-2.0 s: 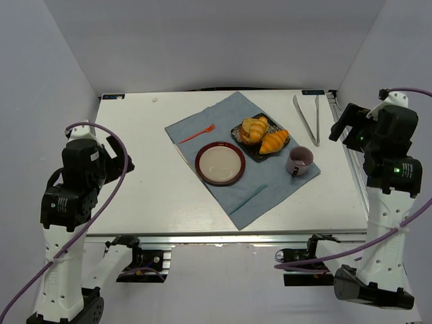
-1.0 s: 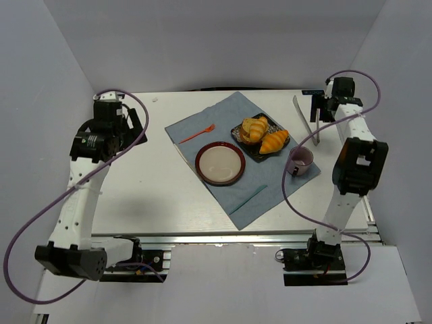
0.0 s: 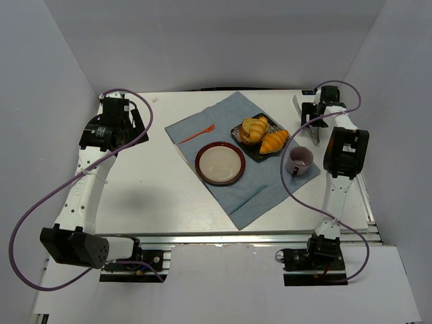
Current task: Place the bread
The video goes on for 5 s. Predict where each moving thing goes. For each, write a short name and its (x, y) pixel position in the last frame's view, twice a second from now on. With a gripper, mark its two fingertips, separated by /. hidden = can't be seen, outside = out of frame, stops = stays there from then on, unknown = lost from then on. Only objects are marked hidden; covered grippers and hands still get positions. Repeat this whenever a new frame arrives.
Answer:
metal tongs: (311, 120) (309, 119) (312, 116) (317, 111) (312, 93) (283, 99) (264, 119) (261, 130) (259, 133) (243, 138) (219, 168)
striped bread roll: (259, 129) (259, 129) (259, 129) (259, 129) (259, 129) (259, 129) (259, 129) (259, 129) (259, 129) (235, 128) (202, 160)
robot's right gripper: (304, 126)/(322, 126) (303, 125)/(318, 125) (303, 124)/(318, 125) (312, 121)/(321, 121) (326, 76)/(339, 78) (269, 109)/(281, 113) (258, 122)/(271, 127) (253, 132)/(267, 138) (256, 138)/(262, 140) (251, 129)/(258, 130) (214, 170)/(220, 169)

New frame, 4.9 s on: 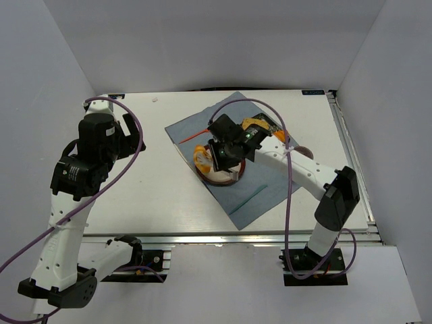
metal tongs: (219, 167) (219, 170) (221, 172) (222, 172) (221, 165) (262, 147) (273, 142) (271, 144) (273, 143) (270, 141) (250, 149)
striped bread roll: (202, 159) (203, 162) (206, 164) (209, 165) stops
croissant: (273, 142) (273, 142) (273, 142) (273, 142) (273, 142) (273, 142) (273, 142) (273, 142) (274, 139) (260, 133) (223, 139)
robot's left gripper: (113, 145)/(140, 137) (112, 145)/(139, 138) (112, 145)/(139, 137) (113, 145)/(140, 138) (113, 146)/(140, 138) (116, 145)/(143, 139) (127, 143)/(154, 139) (123, 142)/(150, 137) (122, 141)/(149, 137) (122, 141)/(150, 136) (126, 140)/(153, 135)
robot's right gripper: (216, 169)/(222, 167) (213, 170)/(219, 168) (219, 175)/(225, 173) (220, 176)/(228, 173) (215, 168)/(229, 164) (261, 145)/(276, 149) (269, 141)/(282, 147) (266, 146)/(279, 153) (268, 151)/(275, 155) (276, 138)/(282, 140) (247, 152)/(252, 151)

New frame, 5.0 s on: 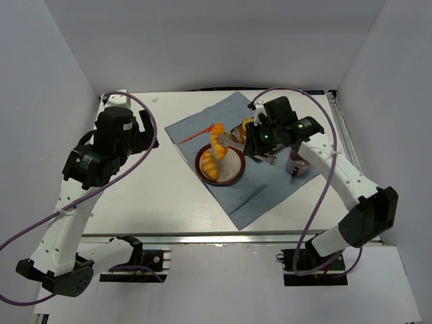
metal tongs: (246, 150) (246, 157) (248, 161) (248, 158) (251, 147) (256, 133) (279, 119) (296, 110) (308, 122) stops
croissant: (219, 141) (220, 154) (224, 159) stops
robot's left gripper: (126, 140)/(153, 135) (124, 141)/(152, 135) (126, 140)/(153, 134) (126, 140)/(153, 134) (127, 141)/(154, 135) (126, 141)/(153, 135) (124, 140)/(152, 135) (124, 138)/(152, 134) (135, 135)/(161, 133) (133, 133)/(160, 130) (125, 145)/(151, 139)
robot's right gripper: (245, 152)/(250, 151) (244, 161)/(249, 159) (246, 166)/(253, 162) (245, 165)/(256, 160) (247, 153)/(261, 148) (253, 132)/(267, 130) (270, 127)/(283, 128) (294, 111)/(306, 110) (303, 127)/(315, 126) (310, 102)/(330, 102) (304, 130)/(326, 136)

